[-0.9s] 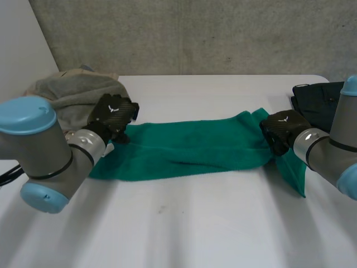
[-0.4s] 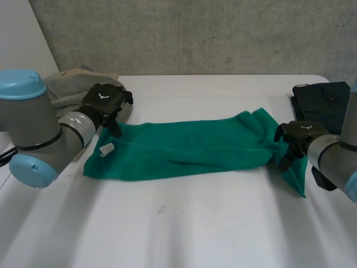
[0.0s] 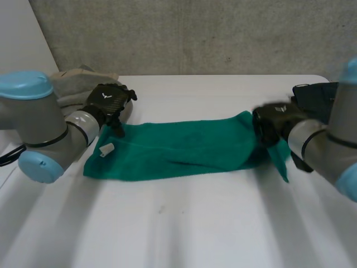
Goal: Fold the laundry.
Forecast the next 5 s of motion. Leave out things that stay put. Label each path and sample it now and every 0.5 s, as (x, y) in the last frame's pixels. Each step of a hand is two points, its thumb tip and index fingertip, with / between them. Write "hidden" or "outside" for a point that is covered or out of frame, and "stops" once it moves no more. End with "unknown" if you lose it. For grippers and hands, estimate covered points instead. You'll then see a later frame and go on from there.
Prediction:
green towel: (191, 149) (198, 145) (195, 137) (200, 88) (197, 80) (194, 128) (197, 141) (198, 142) (201, 152) (208, 87) (200, 70)
left robot hand: (122, 136)/(136, 99) (138, 150)/(146, 141) (137, 90)/(148, 40) outside outside (110, 145)/(115, 134) (105, 154)/(108, 146) (97, 152)/(102, 145) (91, 157)/(99, 148) outside (90, 130)/(97, 121)
right robot hand: (268, 144)/(261, 140) (263, 97)/(258, 89) (255, 80)/(245, 70) (277, 46)/(271, 33) (283, 68)/(276, 58) (269, 166)/(260, 157) (278, 183)/(270, 159) (288, 185)/(281, 164) (306, 186)/(296, 173) outside (301, 144)/(292, 133)

